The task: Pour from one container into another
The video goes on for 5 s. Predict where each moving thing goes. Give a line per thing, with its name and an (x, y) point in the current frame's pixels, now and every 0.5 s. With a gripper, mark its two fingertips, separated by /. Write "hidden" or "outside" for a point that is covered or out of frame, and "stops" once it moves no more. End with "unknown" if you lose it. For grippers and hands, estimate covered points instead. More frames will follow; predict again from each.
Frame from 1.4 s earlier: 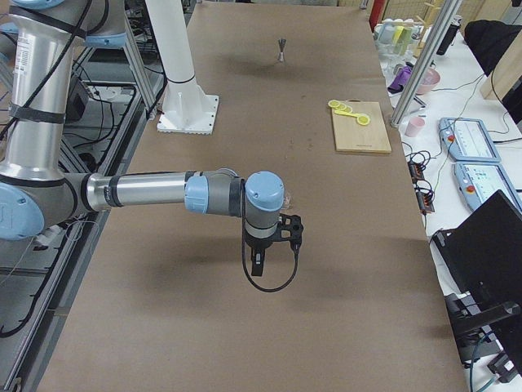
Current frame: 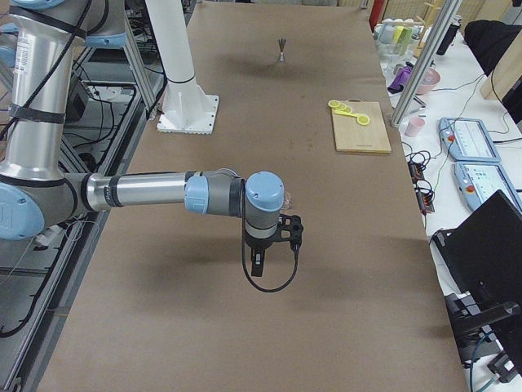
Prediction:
robot's left gripper: outside outside outside outside outside outside outside outside (321, 0)/(316, 9) (311, 9)/(307, 18) (298, 15)/(296, 23)
robot's right gripper: (258, 243)/(257, 272) (258, 243)/(257, 272) (258, 243)/(257, 272) (258, 243)/(257, 271) (257, 241)/(256, 270) (257, 241)/(256, 269) (259, 237)/(257, 266) (262, 228)/(264, 256) (271, 236)/(281, 263) (268, 245)/(285, 267) (282, 209)/(303, 224)

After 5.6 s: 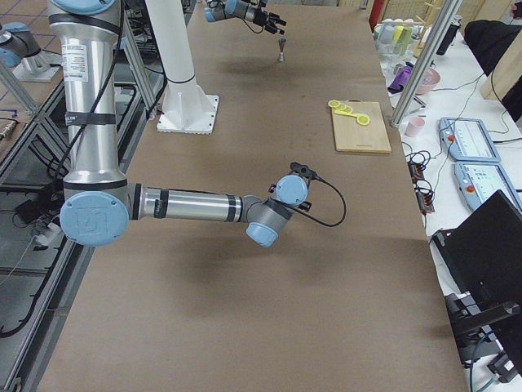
robot's left gripper: (287, 26)/(285, 34) (284, 25)/(284, 33) (282, 28)/(282, 35) (280, 30)/(280, 38) (280, 35)/(280, 43) (280, 39)/(280, 46) (279, 42)/(280, 49) (280, 45)/(280, 51) (282, 47)/(283, 54) stops
robot's right gripper: (279, 195)/(301, 206) (273, 199)/(295, 206) (272, 195)/(294, 201) (267, 202)/(289, 207) (271, 204)/(293, 205) (276, 202)/(299, 202) (278, 202)/(300, 202) (276, 201)/(298, 201) stops

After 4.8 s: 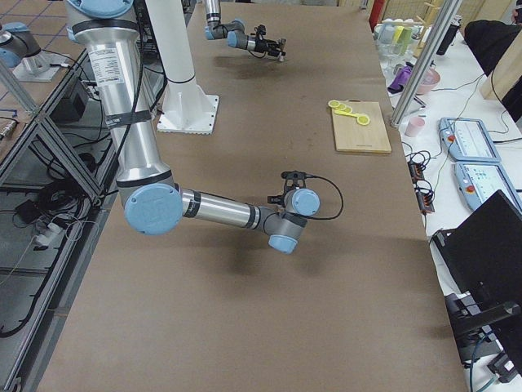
small clear glass cup: (284, 200) (284, 200) (284, 200) (284, 200) (284, 200) hidden hidden hidden hidden hidden (322, 135)
steel jigger: (281, 50) (281, 50) (282, 50) (282, 50) (282, 51) (284, 50) (286, 49) (288, 48) (292, 51) (296, 55) (300, 61)
robot's left gripper: (285, 48)/(287, 55) (286, 50)/(288, 55) (287, 52)/(288, 55) (287, 53)/(288, 55) (287, 53)/(288, 55) (288, 52)/(289, 54) (290, 52)/(290, 53) (293, 50)/(293, 51) (299, 49)/(300, 51) (303, 56)/(303, 59) (306, 66)/(305, 68)
robot's right gripper: (275, 200)/(295, 200) (274, 201)/(294, 201) (274, 202)/(293, 202) (277, 202)/(289, 202) (278, 200)/(289, 201) (287, 198)/(299, 198) (298, 202)/(310, 204) (307, 193)/(320, 197) (315, 174)/(328, 178) (321, 157)/(333, 160) (318, 140)/(330, 143)

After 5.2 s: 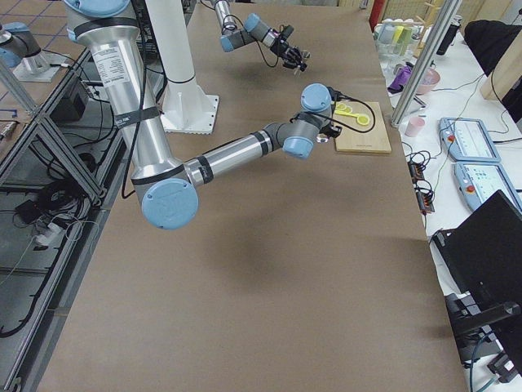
small clear glass cup: (322, 135) (320, 122) (318, 109) (315, 98) (311, 98) (308, 98) (305, 98) stops
steel jigger: (301, 63) hidden hidden hidden hidden hidden hidden (303, 102) stops
robot's left gripper: (307, 68)/(305, 71) (306, 83)/(303, 85) (310, 93)/(306, 94) (319, 95)/(315, 96) (316, 99)/(312, 99) (309, 106)/(304, 107) stops
robot's right gripper: (317, 133)/(329, 137) (317, 123)/(329, 125) (318, 106)/(330, 108) (309, 100)/(321, 102) (306, 100)/(317, 102) (303, 99)/(314, 101) (299, 99)/(310, 102) stops

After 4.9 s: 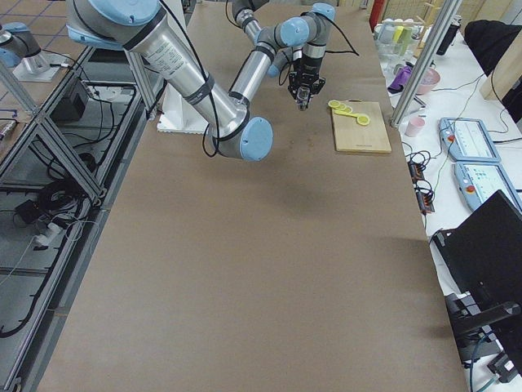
small clear glass cup: (303, 96) (304, 96) (305, 96) (304, 96) (302, 96) (302, 95) (302, 94) (304, 100) (306, 105) (307, 112) (304, 140)
robot's left gripper: (307, 109)/(302, 110) (306, 109)/(301, 110) (306, 109)/(301, 110) (306, 109)/(301, 110) (306, 109)/(301, 110) (306, 109)/(301, 110) (306, 109)/(301, 110) (306, 109)/(301, 110) (306, 108)/(301, 108) (307, 104)/(302, 105) (312, 92)/(308, 93)
robot's right gripper: (296, 100)/(307, 103) (298, 101)/(309, 103) (299, 101)/(310, 104) (297, 101)/(308, 104) (296, 101)/(307, 104) (295, 101)/(306, 103) (295, 98)/(306, 101) (293, 98)/(305, 100) (300, 102)/(311, 103) (301, 117)/(313, 119) (301, 142)/(313, 145)

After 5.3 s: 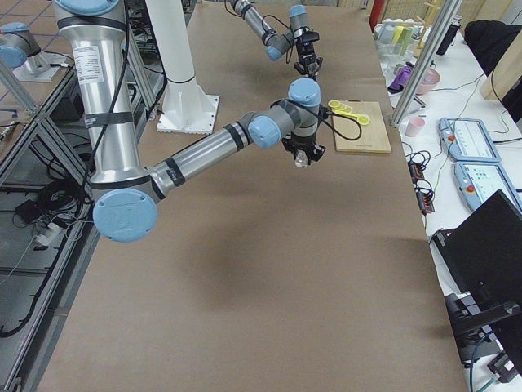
small clear glass cup: (302, 158) (300, 179) (299, 200) (298, 211) stops
steel jigger: (312, 74) (318, 63) (324, 51) (324, 45) (316, 45) (309, 45) stops
robot's left gripper: (315, 83)/(311, 84) (324, 70)/(320, 71) (331, 54)/(329, 56) (332, 48)/(330, 50) (325, 50)/(324, 52) (315, 50)/(315, 52) (310, 47)/(310, 50) (309, 47)/(309, 50) (308, 48)/(308, 51) (310, 49)/(310, 52) (313, 46)/(314, 48)
robot's right gripper: (297, 158)/(310, 162) (290, 183)/(301, 189) (292, 210)/(302, 217) (295, 215)/(305, 221) (294, 213)/(304, 219) (296, 213)/(305, 220) (295, 212)/(305, 219) (290, 208)/(307, 221) (282, 211)/(299, 225) (278, 220)/(294, 238) (267, 220)/(276, 244)

